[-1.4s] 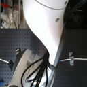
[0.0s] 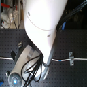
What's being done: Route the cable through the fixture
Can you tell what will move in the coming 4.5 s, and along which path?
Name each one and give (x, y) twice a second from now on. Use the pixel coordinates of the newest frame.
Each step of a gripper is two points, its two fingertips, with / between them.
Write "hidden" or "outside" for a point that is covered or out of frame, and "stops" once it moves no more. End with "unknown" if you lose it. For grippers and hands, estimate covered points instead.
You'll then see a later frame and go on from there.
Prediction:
robot gripper: (34, 59)/(34, 61) (32, 58)/(32, 60) (30, 57)/(30, 59) (28, 57)/(29, 59) (26, 59)/(27, 61) (28, 62)/(28, 63) (26, 62)/(27, 64) (24, 61)/(25, 63) (23, 60)/(24, 62) (23, 59)/(23, 61)

